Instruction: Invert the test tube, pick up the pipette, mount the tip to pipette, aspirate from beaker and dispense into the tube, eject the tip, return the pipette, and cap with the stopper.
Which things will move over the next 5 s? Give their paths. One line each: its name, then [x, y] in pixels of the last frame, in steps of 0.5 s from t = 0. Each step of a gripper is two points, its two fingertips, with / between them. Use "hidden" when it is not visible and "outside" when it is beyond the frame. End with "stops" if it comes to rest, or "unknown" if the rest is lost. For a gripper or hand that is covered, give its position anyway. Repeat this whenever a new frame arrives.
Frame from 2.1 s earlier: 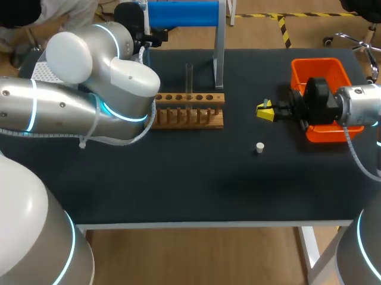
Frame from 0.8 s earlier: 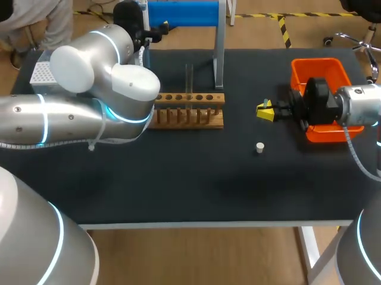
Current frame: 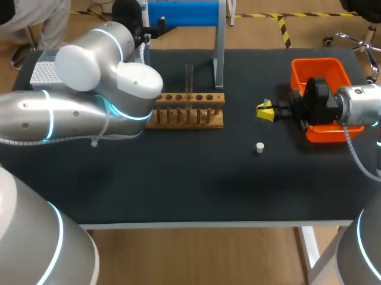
robot's left gripper: [135, 16]/[161, 18] [134, 17]/[161, 18] [134, 15]/[161, 16] [134, 15]/[161, 15] [133, 15]/[160, 15] [133, 14]/[160, 15] [133, 15]/[160, 15] [135, 15]/[157, 15] [139, 15]/[152, 15] [142, 15]/[149, 15] [141, 11]/[148, 11]

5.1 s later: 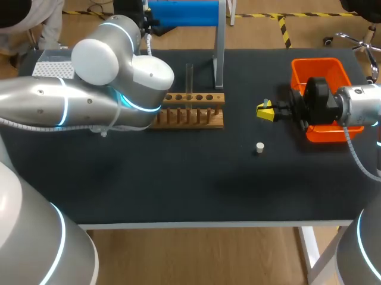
white and blue pipette: [145, 22] [144, 20] [143, 17] [138, 17] [134, 18] [131, 19] [131, 19] [130, 22] [137, 27] [147, 37] [156, 48]
robot's left gripper: [140, 10]/[147, 10] [140, 4]/[147, 5] [139, 4]/[146, 5] [135, 2]/[142, 4] [134, 1]/[141, 3] outside/[135, 3] outside/[136, 3] outside/[134, 3] [136, 6]/[137, 10] [158, 17]/[159, 22] [167, 30]/[168, 37]

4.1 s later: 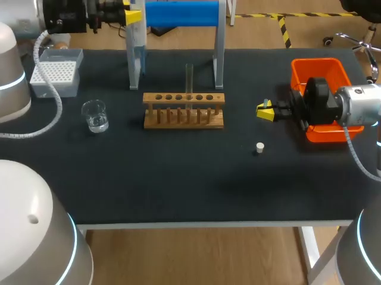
white and blue pipette: [139, 28] [148, 40] [158, 51] [166, 60] [165, 62] stops
translucent blue pipette tip: [264, 109] [264, 109] [264, 109] [264, 109] [264, 109] [264, 109] [258, 110] [243, 114] [229, 118] [212, 123] [195, 129]
robot's left gripper: [140, 8]/[142, 13] [161, 19]/[162, 25] [167, 34]/[168, 41] [168, 43]/[168, 50] [166, 44]/[166, 51] [164, 46]/[164, 53] stops
robot's right gripper: [255, 113]/[255, 111] [255, 113]/[255, 111] [255, 113]/[255, 111] [255, 113]/[255, 111] [255, 113]/[255, 111] [255, 113]/[255, 111] [255, 113]/[255, 111] [251, 113]/[251, 111] [222, 119]/[222, 118] [196, 130]/[196, 128] [181, 133]/[182, 131]

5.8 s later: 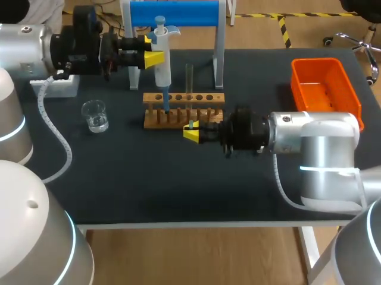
translucent blue pipette tip: [191, 130] [183, 128] [174, 126] [168, 124] stops
robot's right gripper: [181, 132]/[181, 131] [176, 132]/[176, 130] [165, 129]/[165, 127] [158, 127]/[158, 126] stops

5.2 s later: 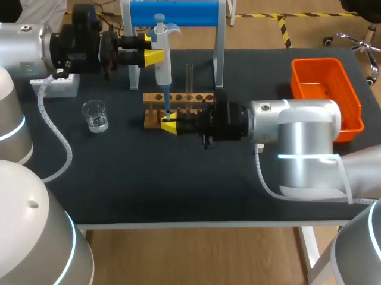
robot's right gripper: [159, 124]/[159, 123] [159, 126]/[159, 125] [159, 126]/[159, 124] [158, 124]/[158, 122] [158, 121]/[158, 119] [158, 123]/[159, 121] [158, 120]/[158, 118] [157, 123]/[158, 115] [165, 143]/[167, 118] [168, 146]/[172, 120] [168, 146]/[172, 120]

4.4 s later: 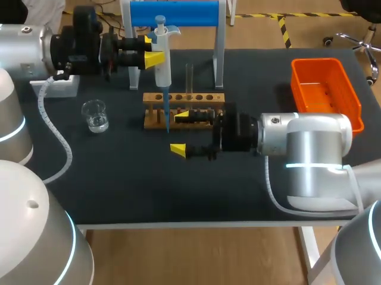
white and blue pipette: [163, 64] [163, 64] [163, 64] [158, 63] [127, 53] [104, 47] [84, 43] [82, 48] stops
translucent blue pipette tip: [167, 121] [167, 121] [167, 121] [163, 118] [134, 108] [113, 100] [95, 93] [94, 95] stops
robot's left gripper: [164, 46]/[164, 53] [164, 46]/[164, 53] [164, 46]/[164, 53] [162, 46]/[163, 53] [127, 35]/[128, 42] [93, 28]/[94, 35] [82, 26]/[83, 33] [79, 32]/[80, 38] stops
robot's right gripper: [168, 146]/[172, 120] [168, 146]/[172, 120] [168, 146]/[172, 120] [168, 146]/[172, 120] [168, 146]/[172, 120] [168, 146]/[172, 121] [168, 146]/[172, 120] [168, 146]/[172, 120] [168, 146]/[172, 120] [168, 146]/[172, 120] [160, 146]/[166, 121]

